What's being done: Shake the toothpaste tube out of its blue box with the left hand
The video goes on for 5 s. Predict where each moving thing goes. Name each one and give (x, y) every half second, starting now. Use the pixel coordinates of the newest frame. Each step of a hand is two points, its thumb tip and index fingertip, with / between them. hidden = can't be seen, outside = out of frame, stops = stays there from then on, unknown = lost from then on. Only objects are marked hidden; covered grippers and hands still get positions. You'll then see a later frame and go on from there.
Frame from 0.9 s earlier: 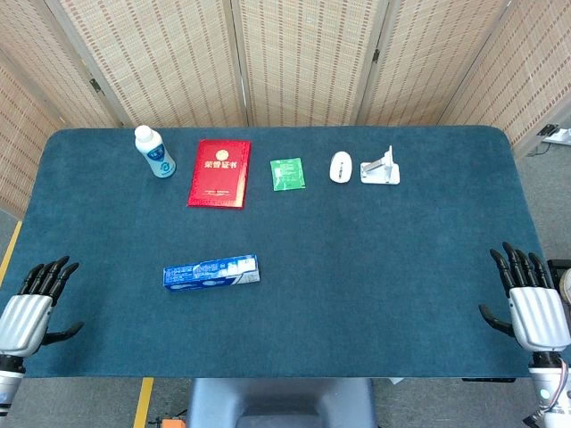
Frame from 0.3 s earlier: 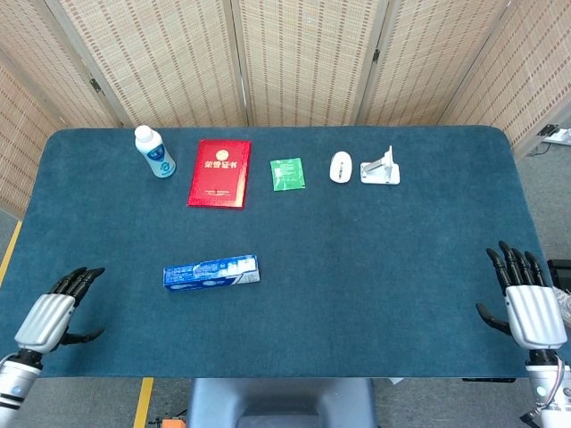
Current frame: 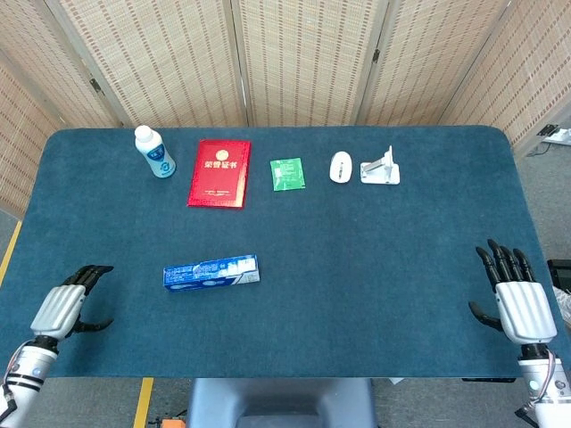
blue toothpaste box: (211, 273) (211, 273) (211, 273) (211, 272) (211, 272) (212, 273) (213, 272) (198, 265) (189, 255) (175, 241) (165, 216)
blue and white toothpaste tube: hidden hidden hidden hidden hidden hidden hidden hidden hidden (196, 246) (203, 234)
left robot hand: (113, 320)/(113, 267) (136, 297)/(133, 252) (161, 297)/(160, 255) (167, 291)/(166, 252) (174, 288)/(173, 255) (178, 289)/(178, 262) (181, 288)/(178, 264) (163, 279)/(163, 255) (151, 264)/(160, 230) (141, 248)/(156, 215) (135, 224)/(154, 195)

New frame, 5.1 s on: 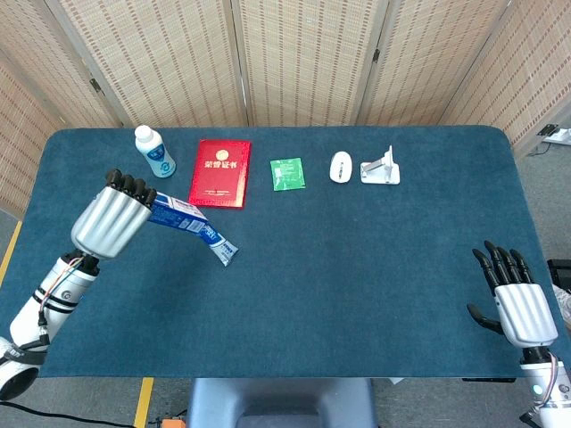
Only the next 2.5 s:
blue toothpaste box: (163, 210) (154, 200) (201, 245) (213, 269) (197, 277) (194, 281)
left robot hand: (134, 219)/(153, 191) (125, 214)/(142, 190) (170, 256)/(173, 227) (194, 276)/(199, 243) (167, 282)/(180, 224) (143, 298)/(153, 237)

